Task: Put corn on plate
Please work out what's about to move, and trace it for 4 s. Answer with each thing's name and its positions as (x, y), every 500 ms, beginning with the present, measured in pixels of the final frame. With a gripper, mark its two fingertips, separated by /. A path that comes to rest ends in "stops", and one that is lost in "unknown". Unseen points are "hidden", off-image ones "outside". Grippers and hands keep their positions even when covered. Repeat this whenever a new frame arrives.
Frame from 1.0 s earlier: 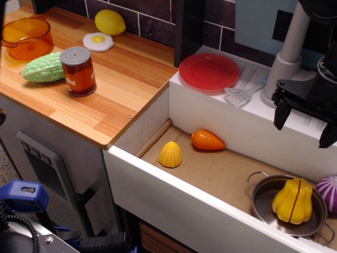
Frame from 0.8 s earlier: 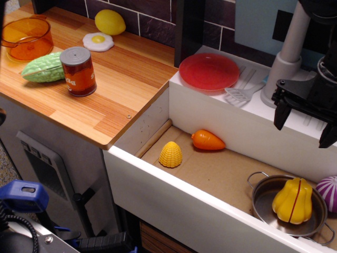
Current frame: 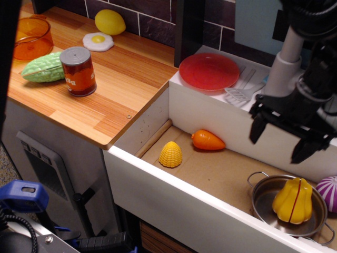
yellow toy corn: (171, 155) (171, 155) (171, 155) (171, 155) (171, 155) (176, 138) (186, 111) (194, 74) (208, 63)
black robot gripper: (253, 143)/(294, 162) (210, 134)/(249, 153) (166, 132)/(201, 150) (155, 141)/(187, 158) (153, 151)/(183, 164) (164, 137)/(187, 148) (173, 107)/(197, 122) (180, 66)/(204, 83) (193, 47)/(219, 64)

